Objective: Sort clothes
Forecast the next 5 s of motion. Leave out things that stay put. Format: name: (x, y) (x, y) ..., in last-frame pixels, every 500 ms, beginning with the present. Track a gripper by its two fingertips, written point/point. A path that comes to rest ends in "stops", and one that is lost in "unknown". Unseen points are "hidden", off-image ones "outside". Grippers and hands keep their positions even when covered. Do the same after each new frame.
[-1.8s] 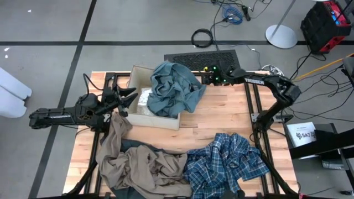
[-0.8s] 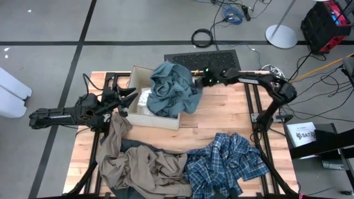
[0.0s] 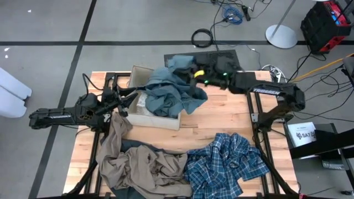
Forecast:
teal garment: (173, 88) (170, 93) (171, 91) (172, 91) (173, 91) (172, 91) (172, 91) (169, 90) (164, 91) (160, 93) (160, 93)
robot's right gripper: (172, 70)/(172, 70) (151, 101)/(151, 101) (156, 100)/(157, 98) (162, 97)/(163, 87) (200, 76)/(205, 69) (201, 92)/(205, 86) (196, 85)/(196, 84) (176, 63)/(176, 63) (151, 79)/(151, 79) (152, 90)/(152, 90) (156, 90)/(157, 85)

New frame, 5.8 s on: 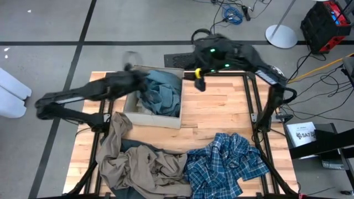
robot's left gripper: (150, 74)/(153, 79) (155, 90)/(158, 95) (151, 92)/(153, 97) (152, 81)/(155, 86) (150, 95)/(152, 100) (152, 91)/(154, 96) (152, 83)/(155, 89) (154, 88)/(156, 94) (157, 85)/(159, 91) stops
robot's right gripper: (183, 77)/(184, 68) (206, 74)/(208, 65) (208, 76)/(209, 68) (208, 77)/(209, 68) (208, 77)/(209, 68) (208, 77)/(209, 68) (207, 82)/(209, 74) (206, 104)/(210, 99) (209, 111)/(213, 107) (210, 113)/(214, 109) (206, 105)/(211, 101)

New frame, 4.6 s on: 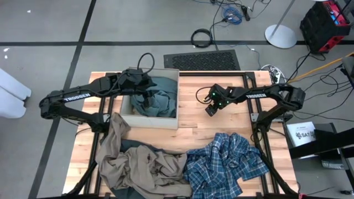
blue plaid shirt: (222, 165) (222, 165) (222, 165) (222, 165) (217, 156) (206, 135) (208, 122) (210, 123) (211, 124) stops
robot's left gripper: (157, 85)/(159, 91) (157, 85)/(159, 91) (158, 85)/(160, 91) (158, 85)/(160, 91) (160, 87)/(162, 93) (171, 97)/(170, 104) (177, 103)/(176, 110) (178, 108)/(177, 114) (176, 121)/(173, 127) (171, 127)/(170, 134) (168, 136)/(165, 142)
robot's right gripper: (209, 113)/(214, 109) (206, 104)/(210, 100) (215, 134)/(219, 129) (219, 150)/(222, 144) (214, 138)/(214, 138) (215, 105)/(215, 105) (227, 113)/(227, 113) (229, 130)/(230, 125) (226, 109)/(227, 102) (215, 118)/(216, 111) (210, 126)/(212, 120)

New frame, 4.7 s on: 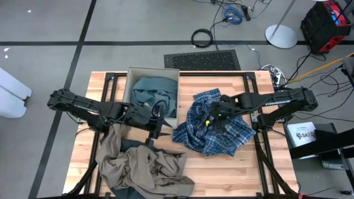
blue plaid shirt: (212, 125) (212, 125) (212, 125) (209, 126) (206, 127) (204, 127) (206, 125) (205, 125) (205, 125) (201, 127) (198, 129)
robot's left gripper: (172, 127)/(170, 134) (167, 137)/(164, 143) (168, 135)/(165, 142) (168, 135)/(165, 142) (174, 135)/(171, 142) (183, 126)/(183, 133) (190, 125)/(192, 131) (190, 117)/(193, 125) (190, 111)/(194, 118) (195, 110)/(196, 112) (186, 111)/(186, 111)
robot's right gripper: (212, 121)/(214, 115) (208, 128)/(210, 122) (207, 131)/(209, 125) (212, 132)/(212, 132) (207, 125)/(207, 125) (219, 103)/(219, 103) (220, 101)/(220, 101) (220, 100)/(220, 100) (220, 100)/(220, 100) (219, 99)/(219, 99) (222, 112)/(223, 112)

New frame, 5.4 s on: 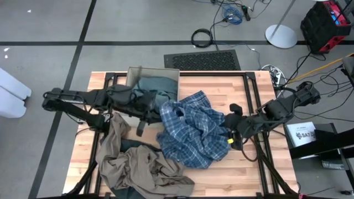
blue plaid shirt: (195, 131) (194, 133) (194, 134) (195, 133) (198, 129) (201, 124) (216, 73) (219, 55) (217, 84) (213, 111) (208, 125)
robot's left gripper: (169, 120)/(169, 121) (151, 157)/(151, 157) (152, 158)/(152, 158) (153, 157)/(153, 157) (155, 154)/(155, 154) (176, 132)/(176, 133) (186, 51)/(186, 52) (191, 11)/(191, 11) (205, 75)/(205, 75) (193, 118)/(193, 118) (196, 117)/(196, 117)
robot's right gripper: (220, 134)/(220, 126) (214, 128)/(214, 120) (205, 114)/(204, 106) (197, 112)/(195, 105) (197, 110)/(197, 110) (230, 80)/(230, 80) (282, 27)/(282, 27) (273, 7)/(273, 7) (250, 52)/(250, 52) (251, 80)/(251, 80) (231, 89)/(231, 89)

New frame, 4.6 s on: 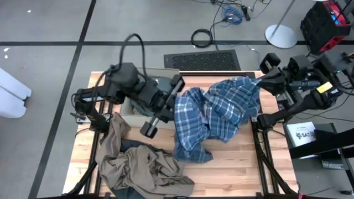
blue plaid shirt: (211, 115) (207, 127) (206, 140) (205, 140) (204, 139) (204, 139) (206, 138) (209, 138) (210, 137) (209, 138) (206, 138)
robot's left gripper: (190, 119)/(190, 119) (201, 115)/(201, 115) (212, 124)/(212, 125) (209, 141)/(209, 141) (205, 143)/(205, 143) (205, 144)/(205, 144) (205, 144)/(204, 144) (206, 144)/(205, 144) (207, 144)/(207, 144) (196, 142)/(194, 147) (188, 126)/(186, 132)
robot's right gripper: (254, 81)/(254, 81) (229, 87)/(229, 87) (220, 116)/(220, 116) (221, 135)/(221, 135) (227, 143)/(229, 140) (228, 148)/(234, 140) (230, 144)/(231, 143) (237, 133)/(237, 133) (229, 134)/(229, 134) (227, 136)/(227, 136) (223, 135)/(223, 135)

